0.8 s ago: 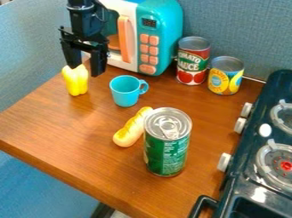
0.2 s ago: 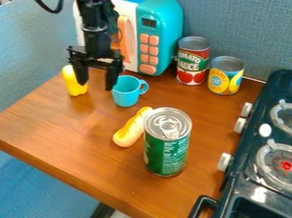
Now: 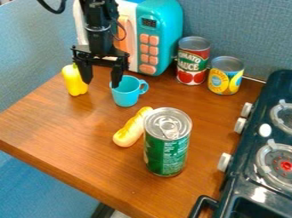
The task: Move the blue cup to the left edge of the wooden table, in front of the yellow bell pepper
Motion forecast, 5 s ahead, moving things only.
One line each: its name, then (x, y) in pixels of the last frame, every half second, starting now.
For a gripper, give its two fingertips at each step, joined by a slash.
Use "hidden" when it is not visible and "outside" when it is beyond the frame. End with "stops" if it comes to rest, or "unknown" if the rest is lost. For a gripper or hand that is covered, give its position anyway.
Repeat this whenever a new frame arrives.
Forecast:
blue cup: (128, 91) (128, 91) (128, 91) (126, 92) (125, 93) (121, 91) (79, 94) (34, 109) (24, 115) (30, 115) (33, 114)
black robot gripper: (88, 83)/(115, 87) (92, 79)/(120, 80) (93, 86)/(120, 87) (95, 94)/(118, 92) (100, 96)/(114, 93) (102, 93)/(108, 91) (60, 92)/(67, 92) (16, 104)/(24, 105) (9, 110)/(16, 112) (15, 110)/(25, 114) (9, 94)/(27, 99)

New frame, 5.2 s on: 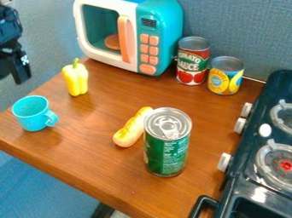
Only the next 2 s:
black robot gripper: (1, 78)/(22, 83) (53, 79)/(74, 86) (105, 81)/(125, 90) (110, 85)/(129, 95) (112, 87)/(132, 97)

